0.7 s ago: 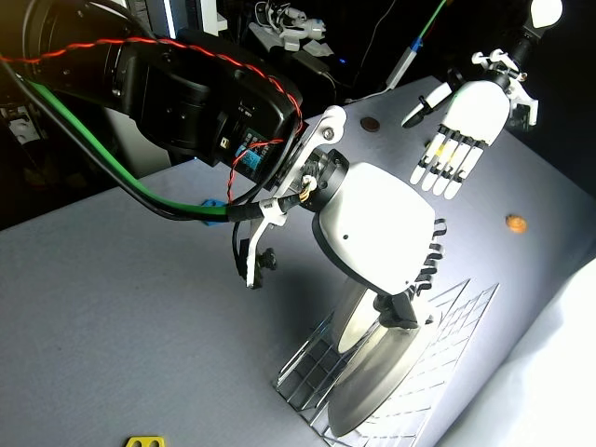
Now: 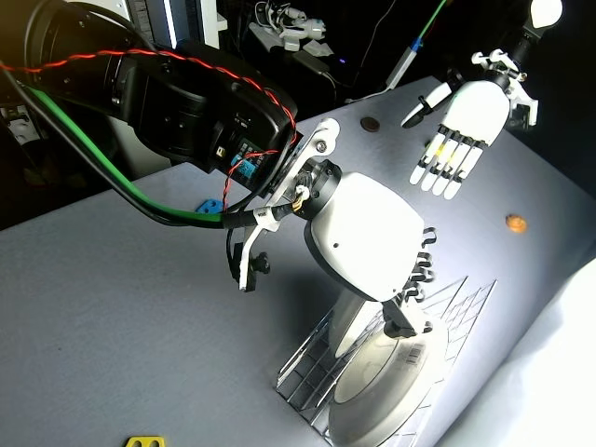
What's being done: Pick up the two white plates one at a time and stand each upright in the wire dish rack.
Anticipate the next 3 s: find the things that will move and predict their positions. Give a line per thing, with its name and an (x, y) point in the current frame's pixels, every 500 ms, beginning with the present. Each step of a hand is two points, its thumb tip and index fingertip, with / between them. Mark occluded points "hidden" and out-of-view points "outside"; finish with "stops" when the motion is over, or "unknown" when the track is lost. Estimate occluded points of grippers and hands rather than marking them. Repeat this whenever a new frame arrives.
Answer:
white plate: (388, 381) (380, 377) (381, 377) (382, 378) (382, 377) (378, 375) (374, 372)
left robot hand: (389, 330)/(423, 321) (374, 315)/(413, 314) (377, 315)/(415, 314) (390, 319)/(428, 316) (408, 324)/(447, 318) (444, 331)/(493, 313) (480, 338)/(538, 309)
right robot hand: (404, 126)/(413, 182) (404, 126)/(413, 182) (403, 126)/(413, 182) (402, 125)/(411, 181) (400, 122)/(409, 179) (392, 115)/(406, 171) (384, 107)/(402, 162)

